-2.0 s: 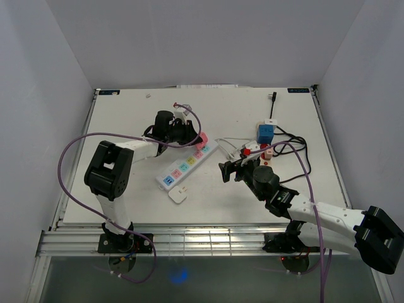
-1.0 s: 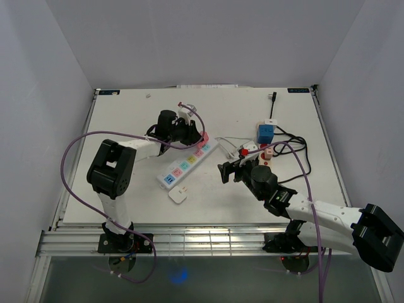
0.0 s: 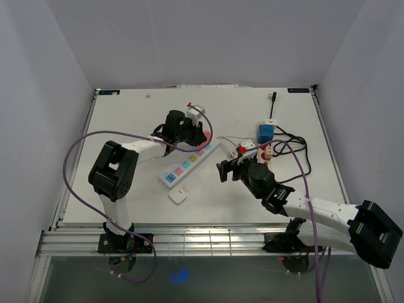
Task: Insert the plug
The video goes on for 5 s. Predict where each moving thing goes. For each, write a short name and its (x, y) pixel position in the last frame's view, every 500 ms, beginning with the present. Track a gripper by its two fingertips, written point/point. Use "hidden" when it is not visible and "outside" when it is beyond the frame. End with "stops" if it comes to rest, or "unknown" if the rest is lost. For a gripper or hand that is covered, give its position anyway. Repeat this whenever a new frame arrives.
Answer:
robot's left gripper: (203, 137)/(205, 138) (203, 137)/(206, 138) (204, 138)/(207, 140) (204, 138)/(207, 140) (195, 135)/(210, 143) (179, 120)/(198, 123) (150, 138)/(169, 137) (140, 141)/(160, 139) stops
robot's right gripper: (217, 164)/(237, 155) (218, 163)/(238, 156) (218, 164)/(237, 156) (218, 163)/(238, 155) (218, 163)/(238, 155) (208, 169)/(224, 159) (183, 199)/(191, 181) (172, 204)/(179, 184) (173, 202)/(181, 186) (174, 199)/(182, 187) (209, 186)/(225, 182)

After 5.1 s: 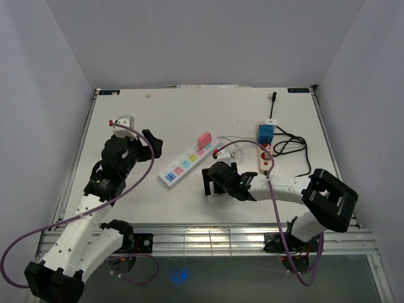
robot's left gripper: (140, 142)/(161, 140) (142, 143)/(162, 141) (145, 144)/(165, 143) (146, 144)/(166, 142) (160, 152)/(177, 151) (184, 182)/(200, 182) (197, 200)/(213, 197) (207, 197)/(221, 191) (210, 198)/(223, 190) (207, 189)/(219, 180) (201, 185)/(214, 177)
robot's right gripper: (206, 187)/(225, 182) (201, 178)/(219, 173) (220, 183)/(220, 183) (223, 185)/(223, 185) (221, 177)/(221, 177) (228, 173)/(230, 172) (224, 180)/(225, 180) stops

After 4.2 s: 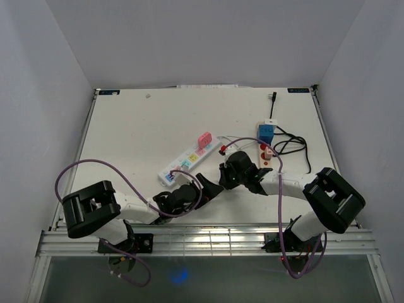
robot's left gripper: (210, 195)/(222, 187) (205, 188)/(217, 179) (197, 183)/(211, 176) (189, 175)/(205, 170) (178, 175)/(193, 172) (177, 182)/(193, 181) (176, 180)/(193, 180) (180, 181)/(196, 181) (189, 181)/(205, 181) (196, 178)/(211, 178) (200, 180)/(212, 180)
robot's right gripper: (219, 183)/(220, 182) (220, 184)/(220, 184) (225, 178)/(227, 177) (217, 183)/(233, 175) (209, 191)/(221, 179) (203, 189)/(216, 176) (206, 190)/(215, 179) stops

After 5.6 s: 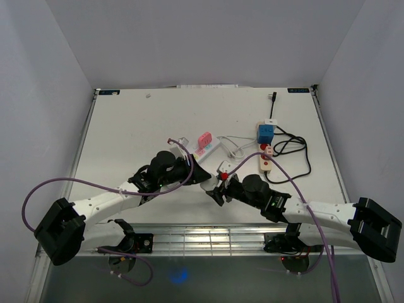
robot's left gripper: (205, 176)/(211, 175) (205, 179)/(211, 179) (207, 180)/(210, 180) (198, 155)/(202, 156) (189, 148)/(192, 151) (183, 147)/(186, 149) (186, 147)/(189, 149) (189, 145)/(191, 147) (188, 147)/(191, 149) stops
robot's right gripper: (206, 191)/(215, 177) (206, 191)/(215, 177) (206, 191)/(215, 177) (206, 189)/(219, 171) (208, 189)/(222, 172) stops

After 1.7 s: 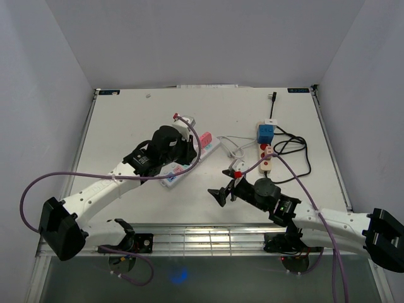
robot's left gripper: (192, 152)/(196, 153) (188, 149)/(191, 151) (183, 147)/(186, 149) (188, 146)/(191, 148) (188, 146)/(191, 148) (188, 147)/(191, 150) (188, 149)/(191, 152) stops

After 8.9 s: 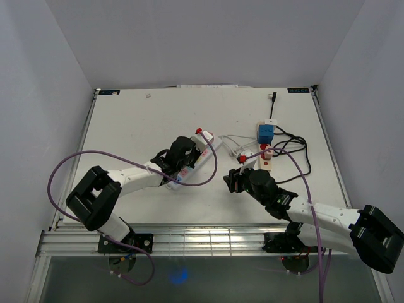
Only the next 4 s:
robot's left gripper: (196, 151)/(198, 154) (198, 151)/(201, 154) (198, 154)/(201, 157) (195, 151)/(198, 153) (192, 149)/(194, 151) (193, 147)/(196, 149) (189, 146)/(192, 148) stops
robot's right gripper: (224, 177)/(233, 172) (224, 177)/(232, 173) (223, 177)/(232, 172) (224, 177)/(232, 172) (223, 178)/(231, 173) (223, 178)/(231, 173) (222, 178)/(229, 174) (206, 162)/(211, 159) (206, 153)/(209, 152)

